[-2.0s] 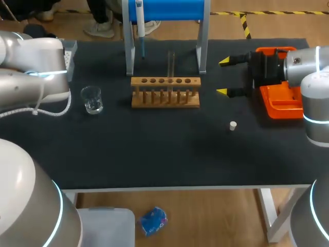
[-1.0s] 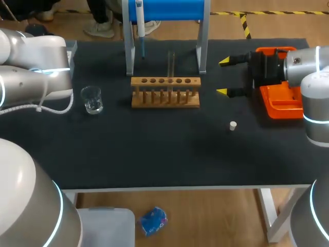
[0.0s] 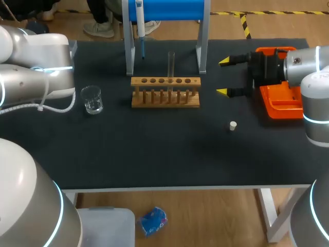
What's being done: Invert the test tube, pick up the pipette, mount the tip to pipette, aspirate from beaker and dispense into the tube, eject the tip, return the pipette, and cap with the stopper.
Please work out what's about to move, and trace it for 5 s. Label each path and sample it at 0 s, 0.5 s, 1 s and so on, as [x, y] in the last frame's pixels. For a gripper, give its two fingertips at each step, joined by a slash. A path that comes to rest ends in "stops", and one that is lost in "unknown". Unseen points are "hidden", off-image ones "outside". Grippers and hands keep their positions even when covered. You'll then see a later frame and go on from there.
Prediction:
translucent blue pipette tip: hidden hidden hidden [84, 34] [95, 38] [113, 45] [145, 53] [164, 66] [179, 81] [195, 96] [197, 101]
robot's left gripper: [53, 47]/[54, 47] [49, 33]/[51, 33] [74, 23]/[75, 24] [69, 25]/[70, 26] [104, 31]/[105, 32] [120, 39]/[121, 41] [144, 46]/[144, 48] [177, 58]/[176, 59] [180, 59]/[180, 61] [200, 88]/[200, 90] [204, 95]/[204, 97]
robot's right gripper: [216, 90]/[218, 66] [216, 90]/[218, 66] [216, 90]/[218, 66] [216, 90]/[218, 66] [218, 99]/[218, 76] [217, 110]/[213, 86] [212, 122]/[205, 99] [200, 120]/[193, 98] stops

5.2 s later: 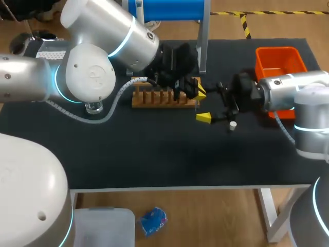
translucent blue pipette tip: [197, 101] [197, 101] [197, 100] [198, 100] [202, 101] [210, 103] [217, 108] [221, 114] stops
robot's left gripper: [205, 95]/[205, 97] [205, 95]/[205, 97] [205, 94]/[205, 96] [205, 93]/[205, 95] [205, 89]/[205, 102] [204, 84]/[205, 108] [204, 84]/[206, 108] [204, 84]/[206, 108] [173, 72]/[179, 93] [137, 75]/[153, 91] [108, 45]/[131, 55]
robot's right gripper: [195, 116]/[188, 94] [188, 111]/[182, 90] [186, 103]/[184, 98] [186, 103]/[186, 101] [188, 102]/[187, 100] [204, 111]/[203, 109] [205, 110]/[205, 109] [212, 120]/[211, 119] stops

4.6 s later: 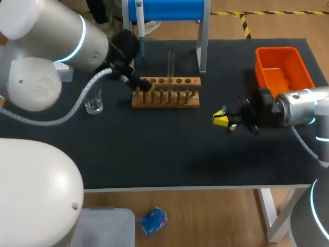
robot's left gripper: [134, 71]/[152, 87] [106, 41]/[129, 50] [108, 43]/[132, 51] [108, 31]/[132, 34] [119, 24]/[143, 26] [128, 20]/[153, 21] [129, 17]/[153, 15] [131, 14]/[155, 13] [130, 12]/[154, 10] [131, 13]/[154, 11] [132, 12]/[151, 11]

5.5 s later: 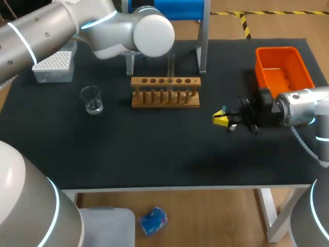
white and blue pipette: [141, 26] hidden hidden [140, 11] [131, 10] [114, 10] [102, 11] [108, 20] [104, 27] [109, 31] [133, 44]
robot's left gripper: [136, 13]/[143, 12] [135, 11]/[142, 10] outside outside outside outside outside [106, 6]/[111, 9] [105, 15]/[108, 19] [111, 18]/[113, 22] [135, 32]/[136, 37]

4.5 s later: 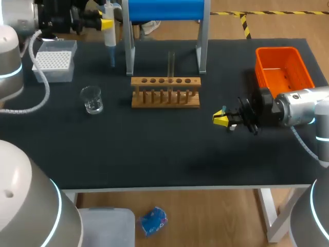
white and blue pipette: [109, 31] [133, 44] [163, 49] [184, 48] [188, 47] stops
translucent blue pipette tip: [223, 116] [223, 116] [223, 116] [223, 116] [223, 116] [223, 116] [210, 107] [203, 107] [204, 109] [201, 105] [193, 99]
robot's left gripper: [111, 18]/[113, 22] [135, 32]/[136, 37] [167, 39]/[168, 44] [187, 36]/[189, 42] [192, 35]/[194, 41] stops
robot's right gripper: [212, 120]/[211, 119] [212, 120]/[211, 119] [212, 120]/[211, 119] [212, 120]/[211, 119] [212, 120]/[211, 119] [212, 120]/[211, 119] [199, 109]/[198, 108] [193, 112]/[192, 111] [195, 115]/[194, 113] [192, 109]/[192, 108] [181, 102]/[181, 100]

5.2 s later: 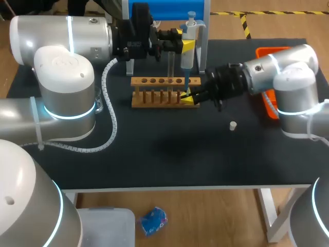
robot's right gripper: [179, 101]/[178, 100] [176, 101]/[176, 100] [176, 101]/[176, 99] [177, 103]/[177, 101] [177, 102]/[176, 101] [178, 103]/[177, 101] [178, 104]/[177, 103] [175, 103]/[175, 102] [174, 102]/[174, 101] [175, 99]/[174, 97] [178, 99]/[174, 87]

